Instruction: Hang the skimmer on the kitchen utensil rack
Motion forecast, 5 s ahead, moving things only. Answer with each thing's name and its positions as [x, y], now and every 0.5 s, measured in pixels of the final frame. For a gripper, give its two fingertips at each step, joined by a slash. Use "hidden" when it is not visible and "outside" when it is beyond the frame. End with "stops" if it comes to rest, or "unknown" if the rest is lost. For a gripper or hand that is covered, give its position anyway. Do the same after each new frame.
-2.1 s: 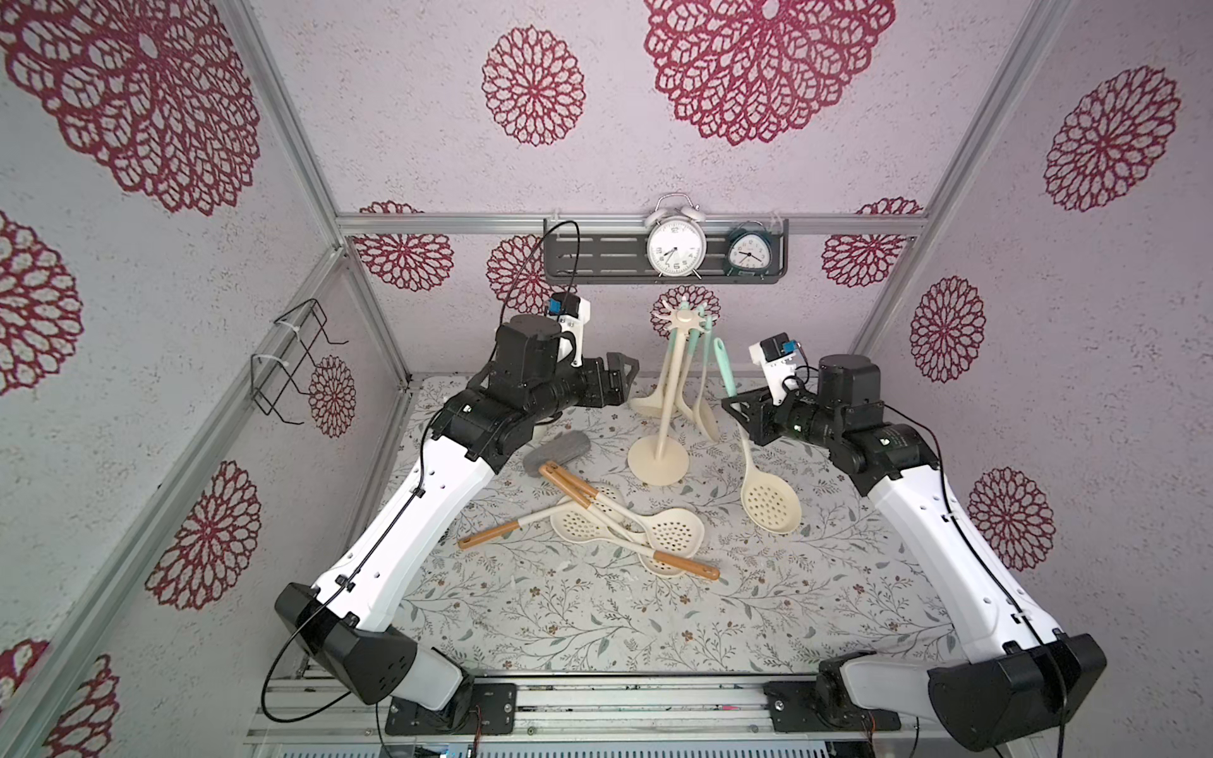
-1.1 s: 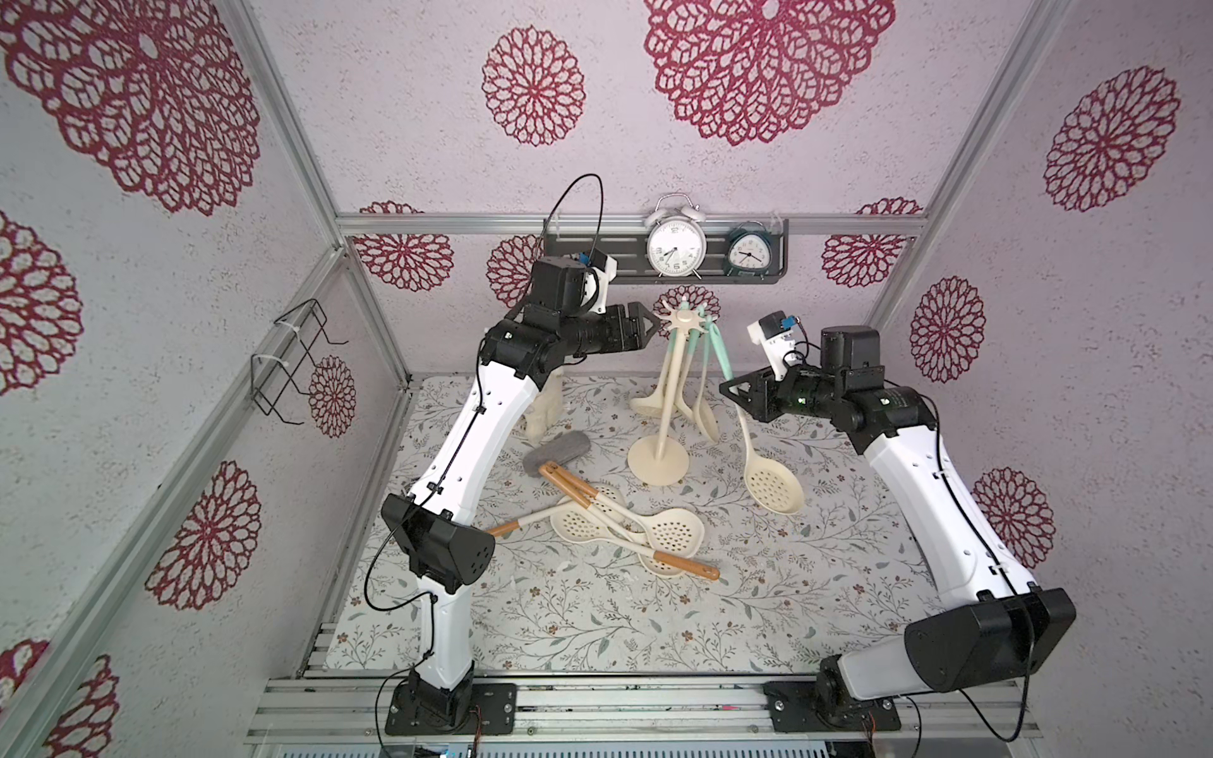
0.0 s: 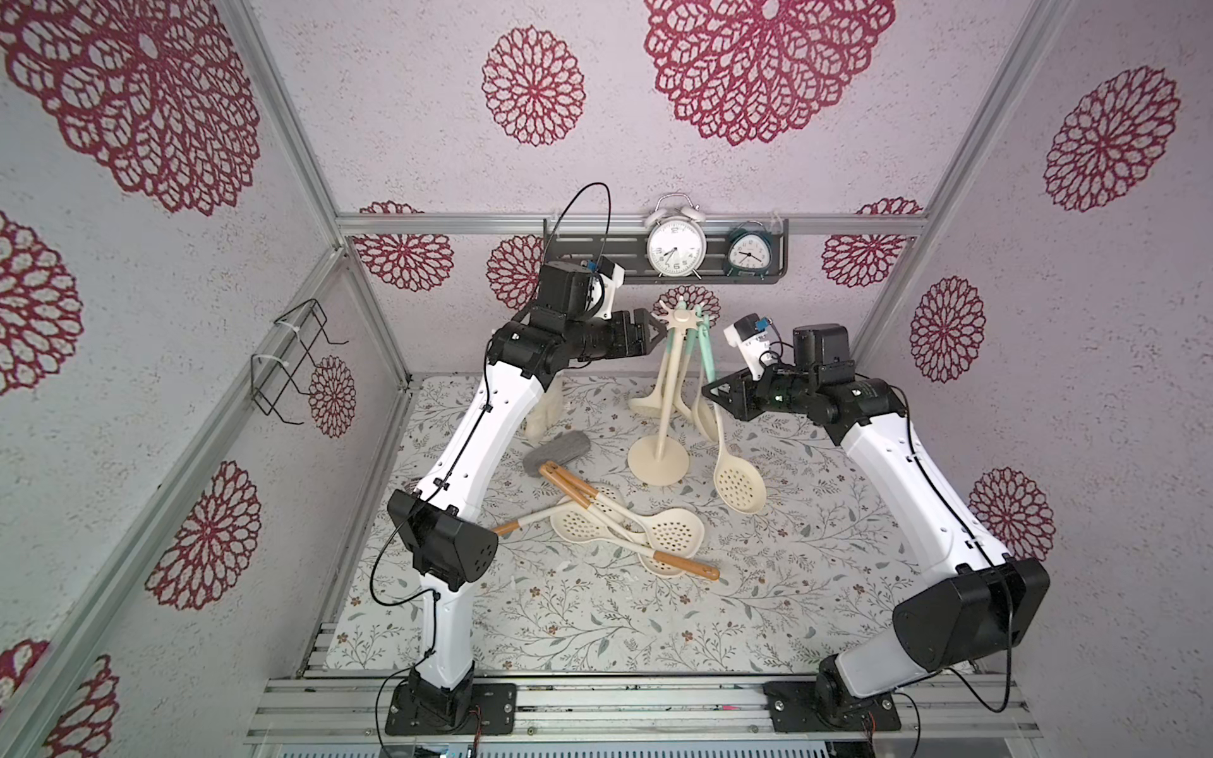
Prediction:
cream skimmer with mint handle: [730, 434] [709, 421] [691, 407] stops
cream skimmer with wooden handle: [624, 538] [624, 538] [624, 538] [624, 538] [624, 538] [624, 539] [629, 541] [637, 544] [653, 549] [670, 555] [667, 515]
cream skimmer with wooden handle: [553, 514] [553, 514] [553, 514] [553, 514] [553, 514] [553, 514] [553, 517] [554, 527] [557, 534] stops
cream skimmer with wooden handle: [624, 523] [624, 523] [624, 523] [624, 523] [624, 523] [624, 523] [628, 524] [635, 530] [628, 539] [622, 549] [622, 550]
robot's left gripper: [630, 337]/[667, 332] [593, 354]/[637, 352] [546, 468]/[585, 463] [541, 507]/[579, 498] [562, 506]/[598, 499] [558, 500]/[595, 494] [572, 489]/[609, 492] [606, 480]/[636, 496] [656, 490]/[678, 511] [688, 500]/[706, 520] [701, 502]/[708, 515]
robot's right gripper: [704, 391]/[709, 388] [696, 396]/[718, 387] [702, 469]/[737, 461] [701, 551]/[728, 563] [693, 556]/[703, 565] [693, 557]/[697, 561] [696, 536]/[703, 538] [697, 513]/[705, 508] [705, 484]/[713, 479] [703, 467]/[711, 462] [713, 422]/[721, 417]

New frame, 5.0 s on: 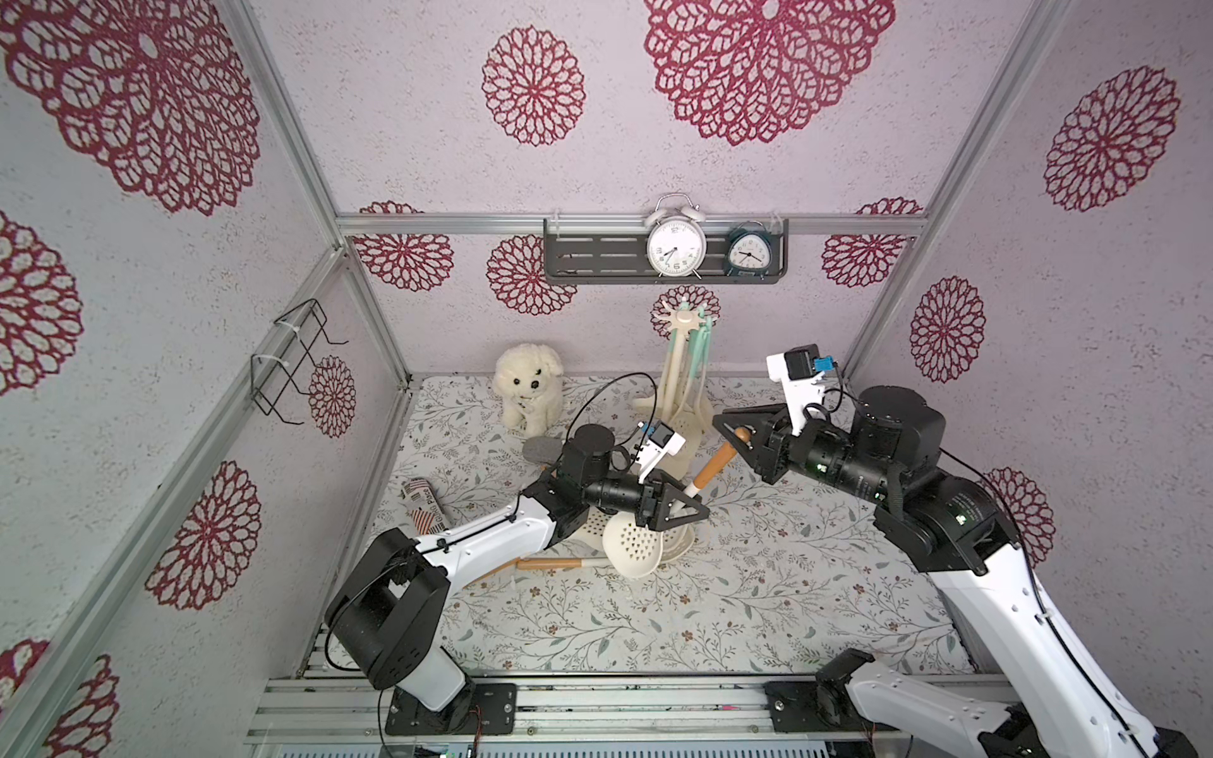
cream skimmer with wooden handle: [667, 512] [696, 508] [682, 509] [669, 509] [658, 510] [652, 498] [658, 500] [673, 508] [682, 527] [669, 495] [665, 490]
robot's left gripper: [701, 502]/[708, 516] [701, 513]/[702, 514] [683, 485]/[703, 510] [690, 487]/[702, 509] [690, 500]/[694, 505] [671, 475]/[677, 479] [677, 477]/[684, 482] [665, 470]/[699, 500] [690, 483]/[704, 505] [671, 466]/[677, 470] [651, 455]/[658, 458]
robot's right gripper: [715, 419]/[723, 414] [733, 405]/[743, 401] [715, 408]/[724, 403] [707, 398]/[715, 394] [731, 395]/[766, 389] [688, 412]/[709, 408] [677, 391]/[688, 389] [682, 392]/[686, 390] [687, 402]/[688, 397] [697, 408]/[717, 397] [651, 427]/[677, 413]

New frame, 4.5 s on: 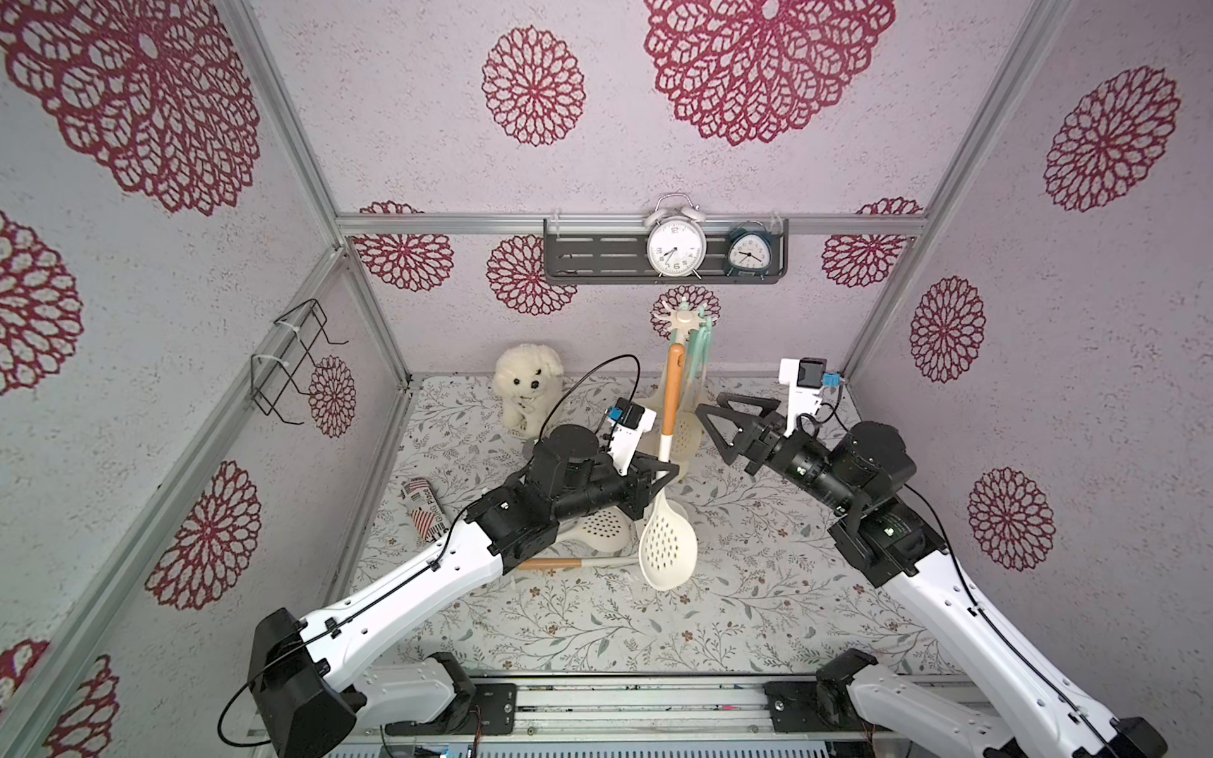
cream skimmer with wooden handle: [669, 495] [665, 490] [660, 486] [704, 487] [775, 500] [754, 493] [737, 481] [735, 476] [729, 474] [746, 486] [776, 507]
robot's left gripper: [671, 466]/[677, 470] [651, 455]/[658, 458] [654, 455]/[661, 458] [640, 449]/[679, 466] [580, 412]/[630, 422] [588, 356]/[636, 356] [594, 321]/[638, 316] [597, 340]/[638, 335] [595, 341]/[636, 336] [607, 370]/[635, 377] [643, 372]/[659, 380]
robot's right gripper: [697, 408]/[717, 397] [651, 427]/[677, 413] [638, 417]/[654, 408] [658, 413]/[667, 410] [749, 418]/[759, 416] [718, 412]/[728, 408] [700, 400]/[711, 396] [700, 391]/[712, 387] [696, 397]/[707, 394] [700, 424]/[711, 421] [759, 433]/[768, 433]

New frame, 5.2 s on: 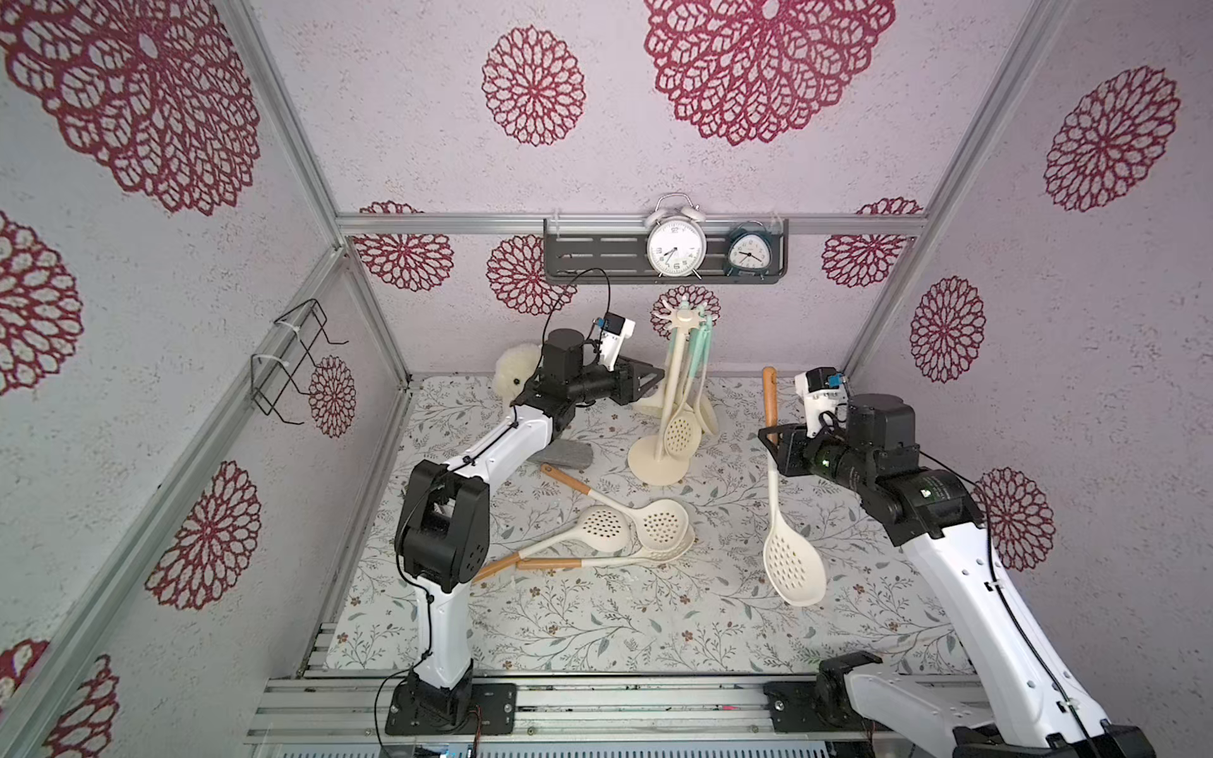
cream skimmer with mint handle: [686, 404] [687, 404] [688, 404] [687, 403] [679, 396] [666, 410] [657, 419] [663, 409] stops
cream skimmer with wooden handle: [788, 515] [790, 519] [790, 522] [791, 525] [792, 529] [791, 534] [791, 538] [792, 540] [773, 527] [753, 514] [734, 500]
cream utensil rack: [667, 406] [667, 406] [667, 406] [667, 405] [661, 402] [650, 413] stops
robot's left gripper: [653, 368]/[664, 374] [670, 370]/[683, 377] [674, 374]/[685, 380] [678, 374]/[689, 380] [671, 373]/[680, 378] [647, 387]/[658, 392] [642, 394]/[653, 396] [641, 387]/[652, 386] [620, 403]/[657, 402] [591, 413]/[633, 415] [582, 405]/[616, 409]
robot's right gripper: [762, 433]/[771, 433] [765, 438]/[774, 438] [764, 439]/[772, 439] [763, 444]/[772, 444] [766, 445]/[775, 445] [763, 455]/[771, 455] [765, 457]/[773, 457] [767, 456]/[775, 456] [778, 453]/[787, 452] [734, 436]/[744, 433] [694, 420]/[705, 416]

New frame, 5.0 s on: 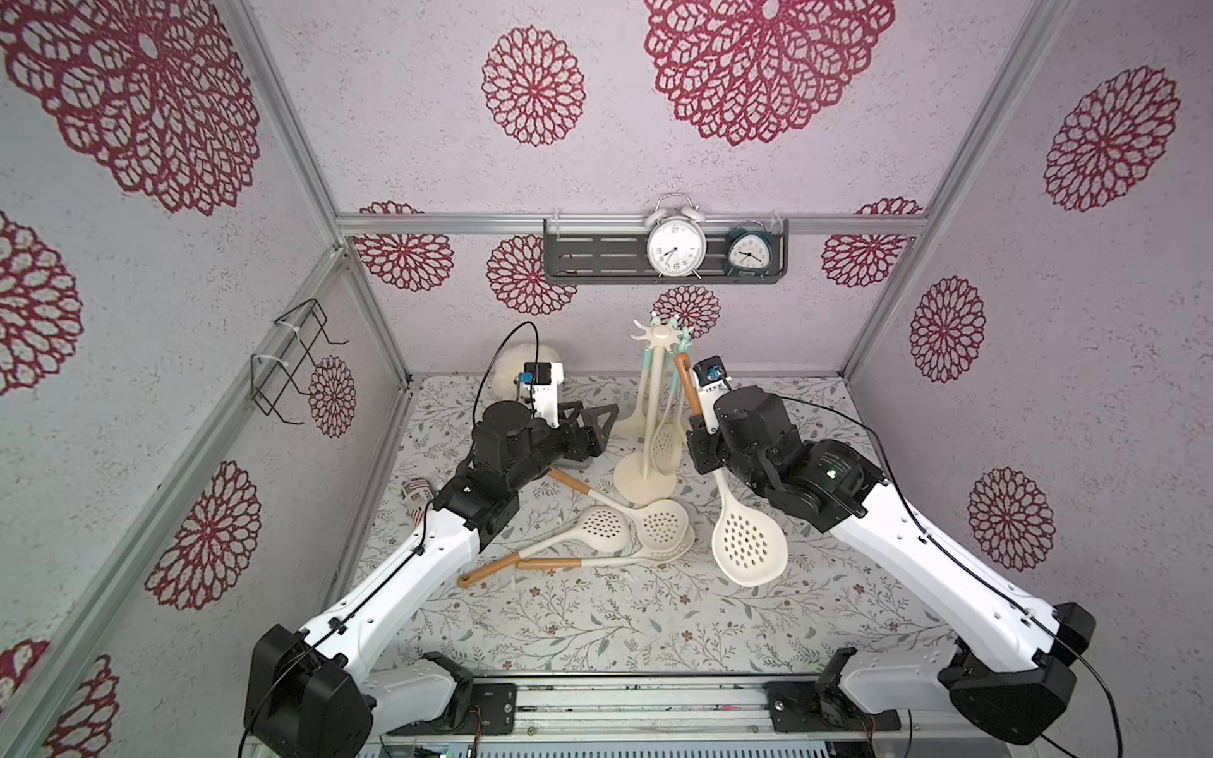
cream skimmer with wooden handle: [734, 500] [722, 485] [716, 483] [703, 474] [692, 467] [682, 460] [677, 448] stops
robot's left gripper: [582, 405]/[616, 409] [588, 416]/[620, 420] [587, 419]/[618, 422] [574, 431]/[609, 433] [579, 432]/[614, 433] [587, 423]/[622, 424] [587, 420]/[623, 422] [580, 446]/[620, 452] [551, 527]/[586, 526] [522, 558]/[567, 559] [519, 544]/[565, 554]
robot's right gripper: [694, 420]/[705, 416] [686, 407]/[696, 403] [681, 408]/[692, 404] [676, 405]/[686, 402] [677, 406]/[689, 403] [675, 407]/[685, 404] [661, 408]/[692, 401] [726, 408]/[746, 407] [700, 540]/[718, 545] [682, 524]/[700, 527] [710, 512]/[726, 514]

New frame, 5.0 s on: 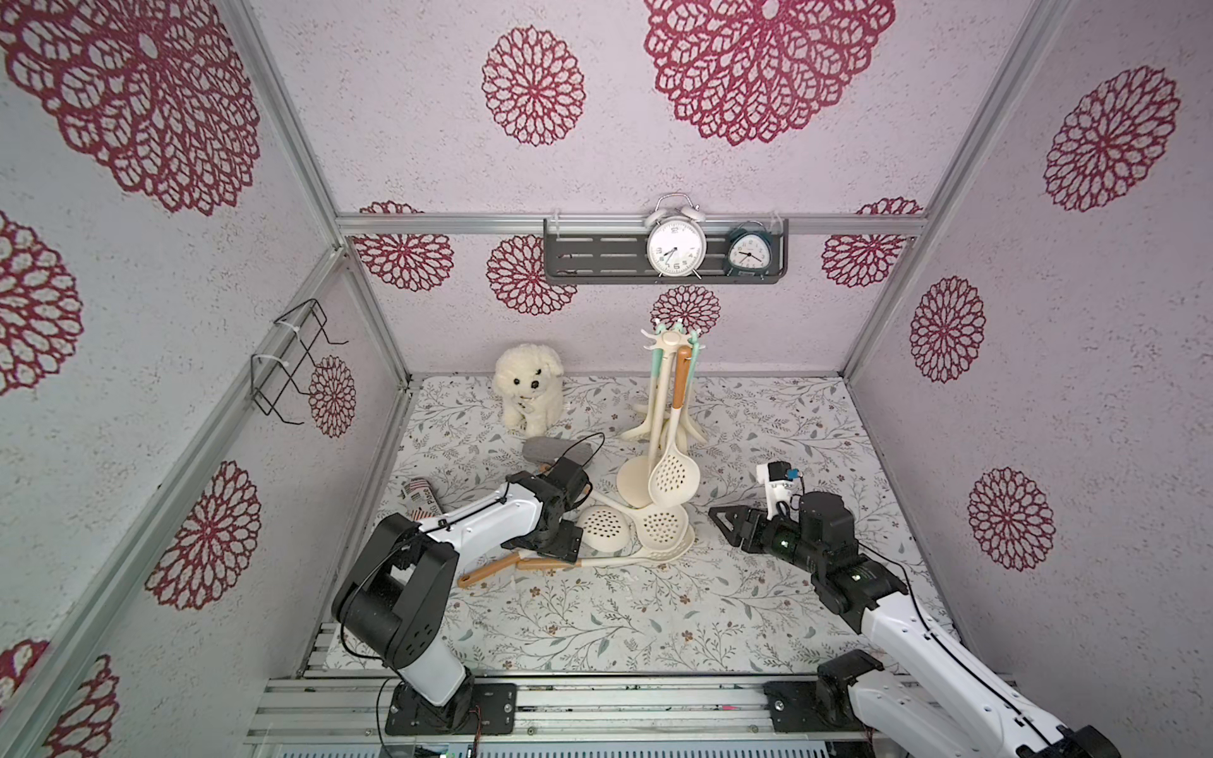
cream skimmer with wooden handle: [559, 542] [550, 538] [536, 517] [558, 499] [602, 497] [624, 500] [675, 464] [708, 429] [715, 420] [703, 426] [667, 510]
robot's left gripper: [519, 544]/[565, 554] [535, 540]/[559, 543] [526, 527]/[534, 527] [550, 496]/[558, 498] [601, 515]/[606, 520] [617, 522]/[622, 528] [575, 466]/[617, 498] [561, 400]/[607, 409] [606, 349]/[633, 350] [630, 347]/[638, 347] [640, 415]/[646, 421]
robot's right gripper: [710, 512]/[726, 514] [713, 514]/[727, 515] [716, 512]/[732, 513] [713, 473]/[737, 446] [667, 464]/[679, 419] [653, 451]/[656, 435] [716, 442]/[720, 440] [771, 424]/[774, 425] [765, 433]/[766, 435] [766, 445]/[774, 457] [703, 467]/[726, 428]

